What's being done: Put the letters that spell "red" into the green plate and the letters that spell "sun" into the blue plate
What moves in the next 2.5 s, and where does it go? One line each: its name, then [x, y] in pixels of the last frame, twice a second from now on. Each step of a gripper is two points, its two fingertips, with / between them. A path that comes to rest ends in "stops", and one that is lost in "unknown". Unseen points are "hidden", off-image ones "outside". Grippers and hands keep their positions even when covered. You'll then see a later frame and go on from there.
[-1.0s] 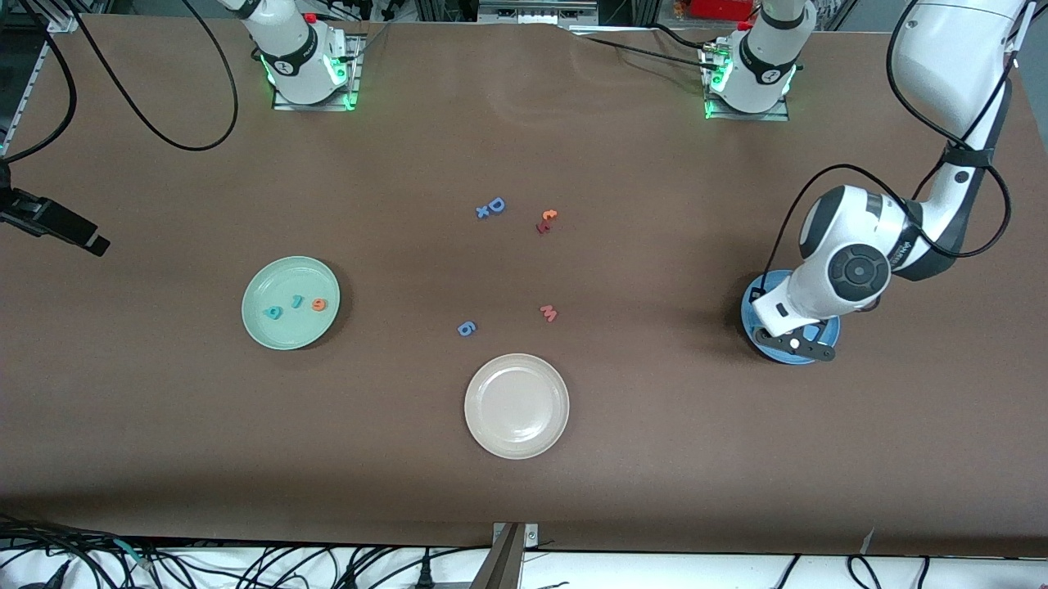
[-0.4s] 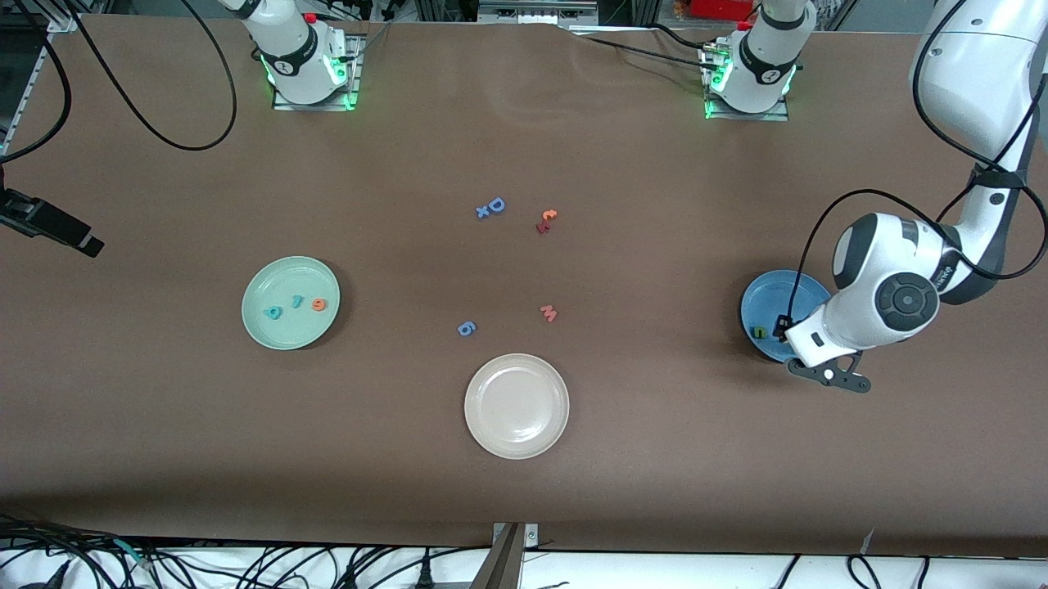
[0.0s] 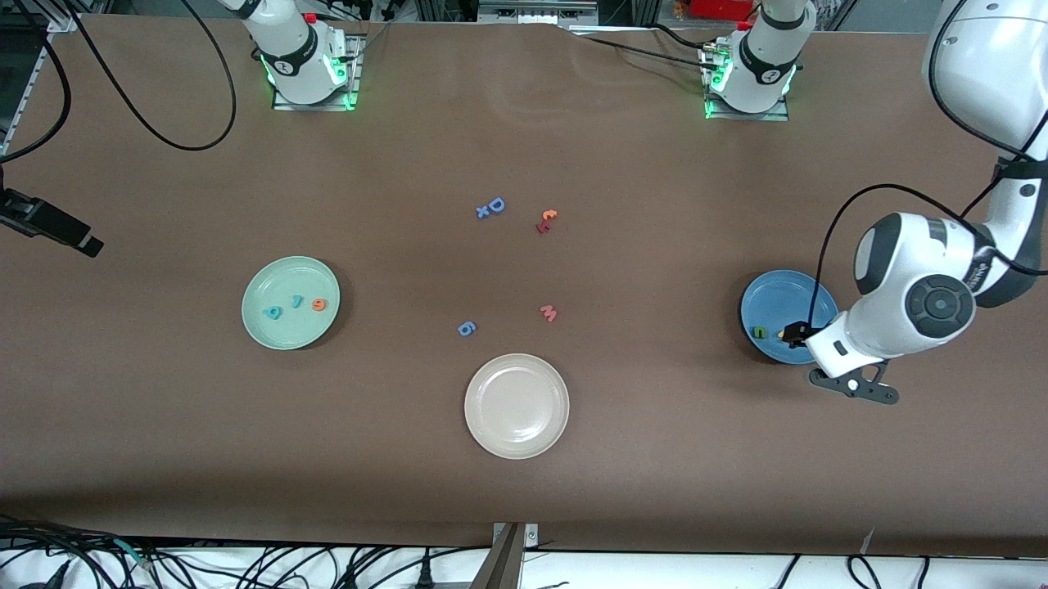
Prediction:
robot's left gripper: [794, 342]/[845, 355] [807, 337]/[862, 351] [800, 320]/[861, 332] [841, 293]/[905, 304] [870, 280]/[938, 287] [875, 277]/[942, 282]

